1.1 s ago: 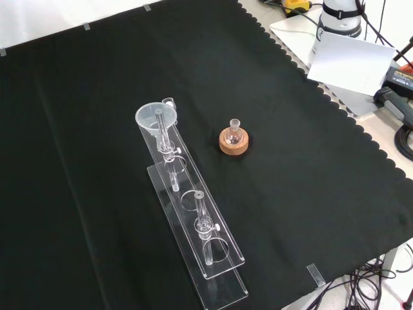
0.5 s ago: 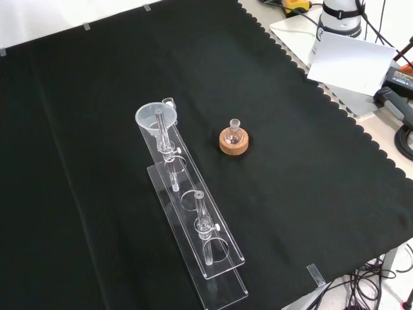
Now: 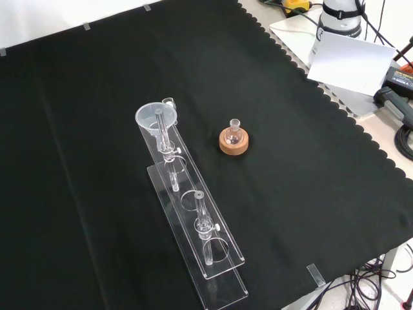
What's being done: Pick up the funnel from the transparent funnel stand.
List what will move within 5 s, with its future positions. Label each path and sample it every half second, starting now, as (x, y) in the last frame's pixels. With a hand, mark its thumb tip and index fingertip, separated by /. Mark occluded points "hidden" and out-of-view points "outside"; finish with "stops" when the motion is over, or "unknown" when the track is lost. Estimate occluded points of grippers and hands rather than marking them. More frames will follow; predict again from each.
five-fingered robot hand: outside outside outside outside (217, 58)/(143, 49) (213, 67)/(139, 62) (205, 82)/(131, 83) (198, 98)/(123, 104) (194, 106)/(121, 115) (192, 111)/(120, 123) (194, 115)/(124, 132)

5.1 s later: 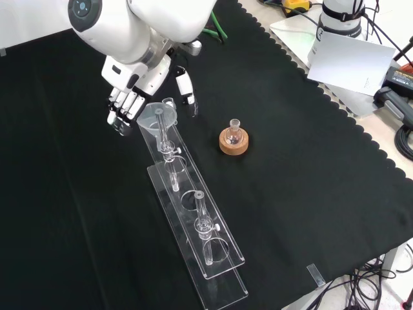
translucent plastic funnel: (157, 120) (157, 120) (157, 120) (157, 120) (157, 121) (157, 118) (157, 113) (157, 107) (159, 97) (161, 84) (163, 75)
five-fingered robot hand: (194, 116)/(125, 134) (192, 120)/(125, 138) (188, 122)/(126, 141) (184, 122)/(127, 140) (180, 121)/(128, 138) (178, 119)/(129, 133) (177, 115)/(129, 127) (177, 111)/(129, 121) (178, 103)/(130, 110) (180, 92)/(132, 95) (181, 84)/(132, 86)

